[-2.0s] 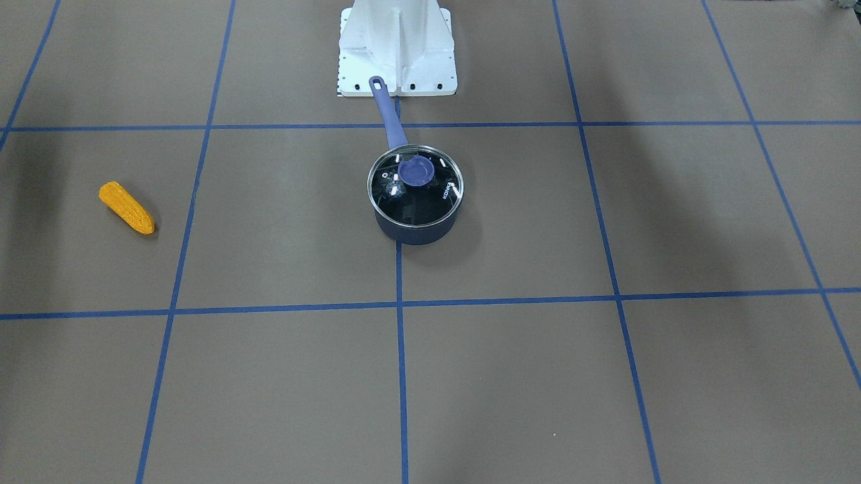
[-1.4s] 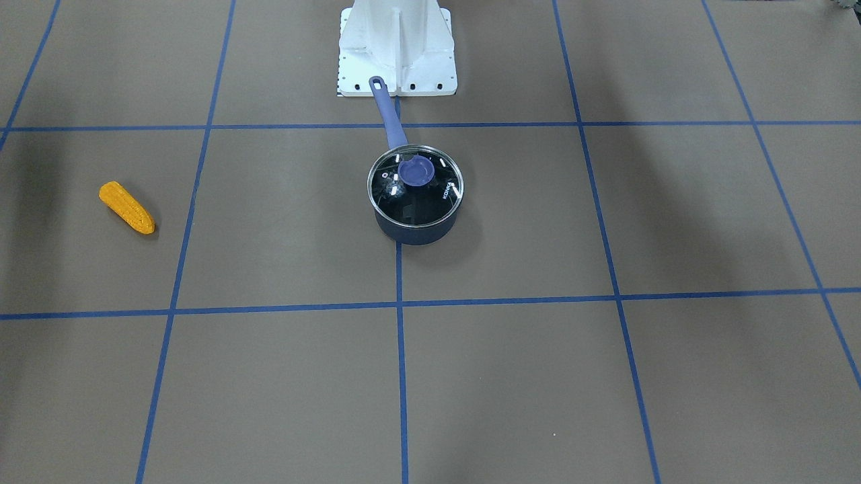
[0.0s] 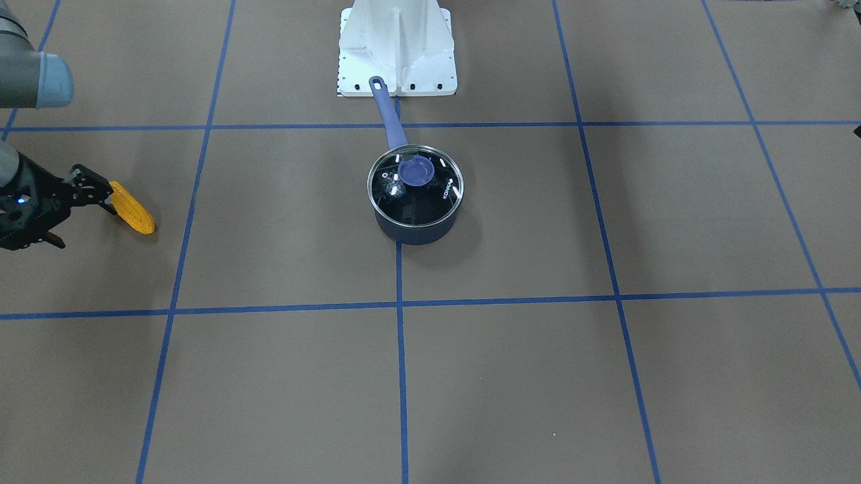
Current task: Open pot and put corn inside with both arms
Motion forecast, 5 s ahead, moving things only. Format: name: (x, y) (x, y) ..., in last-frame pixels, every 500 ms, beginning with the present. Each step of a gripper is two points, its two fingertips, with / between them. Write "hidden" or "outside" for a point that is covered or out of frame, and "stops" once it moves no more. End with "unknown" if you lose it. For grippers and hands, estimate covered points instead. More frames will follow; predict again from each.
yellow corn cob: (126, 207) (126, 207) (126, 207) (126, 207) (126, 207) (128, 207) (129, 211) (127, 223) (137, 227) (147, 232) (150, 233)
robot's left gripper: outside/(860, 137) (797, 133)/(763, 127) (733, 131)/(696, 129) (695, 122)/(652, 124) (643, 123)/(596, 128) (633, 122)/(587, 127) (612, 122)/(565, 127) (562, 128)/(513, 134) (496, 141)/(447, 148) (457, 155)/(407, 163) (442, 175)/(393, 183)
robot's right gripper: (114, 214)/(66, 244) (139, 206)/(95, 236) (141, 200)/(98, 229) (147, 199)/(111, 225) (148, 204)/(123, 222) (146, 206)/(128, 220) (145, 208)/(128, 221) (146, 222)/(127, 235) (163, 227)/(142, 241) stops

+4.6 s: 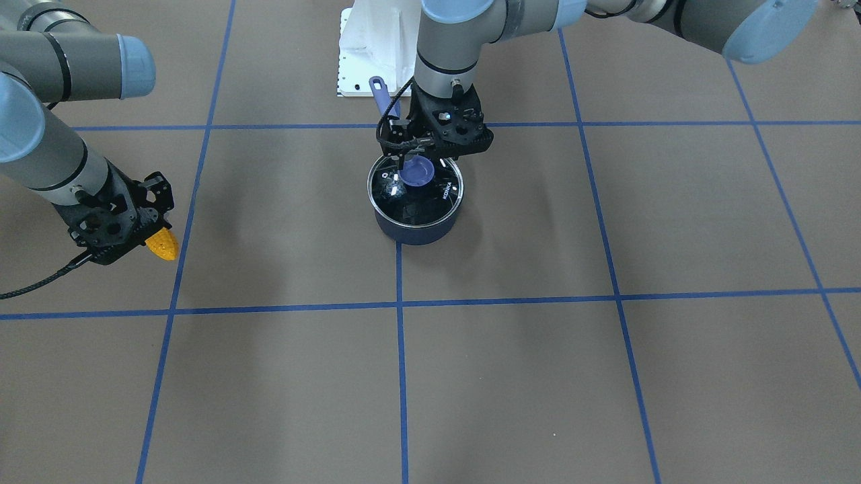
yellow corn cob: (149, 233) (150, 233) (151, 233) (152, 233) (153, 234) (179, 231) (218, 227) (261, 220) (317, 207) (373, 193) (404, 187)
glass lid with blue knob: (416, 186) (416, 186) (416, 186) (416, 186) (417, 186) (443, 177) (483, 165) (524, 159) (573, 174) (621, 189) (650, 197)
robot's left gripper: (452, 159)/(401, 167) (442, 177)/(393, 185) (440, 175)/(392, 182) (440, 174)/(394, 181) (432, 176)/(399, 182) (431, 169)/(397, 173) (484, 143)/(451, 144) (546, 152)/(512, 151) (618, 170)/(584, 166) (659, 188)/(626, 184) (667, 192)/(635, 187)
robot's right gripper: (168, 226)/(147, 241) (169, 226)/(149, 241) (169, 227)/(148, 242) (169, 228)/(148, 243) (171, 228)/(150, 242) (174, 227)/(153, 242) (208, 228)/(186, 242) (280, 210)/(259, 222) (342, 187)/(321, 197) (394, 180)/(375, 189) (414, 179)/(395, 188)

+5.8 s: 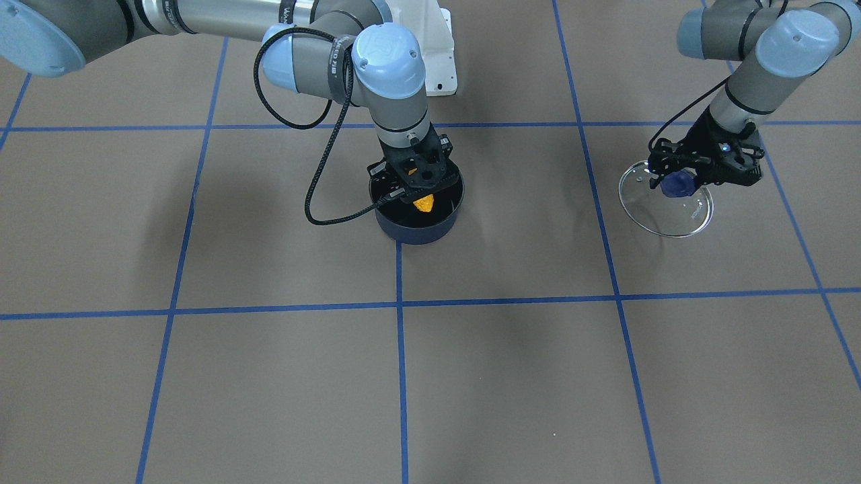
glass lid with blue knob: (666, 199) (667, 204) (668, 210) (669, 215) (669, 219) stops
robot's left gripper: (686, 194)/(654, 187) (689, 196)/(657, 190) (689, 205)/(657, 199) (688, 210)/(656, 205) (688, 215)/(656, 211) (688, 217)/(656, 212) (692, 217)/(655, 211) (704, 206)/(658, 199) (802, 191)/(749, 179) outside outside
robot's right gripper: (426, 183)/(407, 191) (437, 181)/(403, 197) (441, 180)/(397, 201) (442, 181)/(398, 202) (442, 181)/(397, 202) (438, 185)/(395, 207) (434, 188)/(389, 211) (407, 192)/(357, 215) (323, 221)/(268, 241) (176, 251)/(117, 275) (21, 259)/outside

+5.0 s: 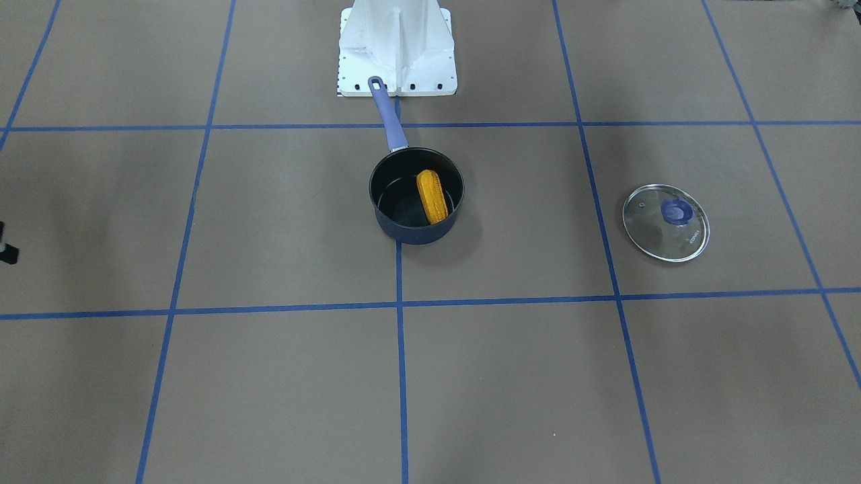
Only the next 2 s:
robot's right gripper: (18, 259)/outside outside outside outside outside

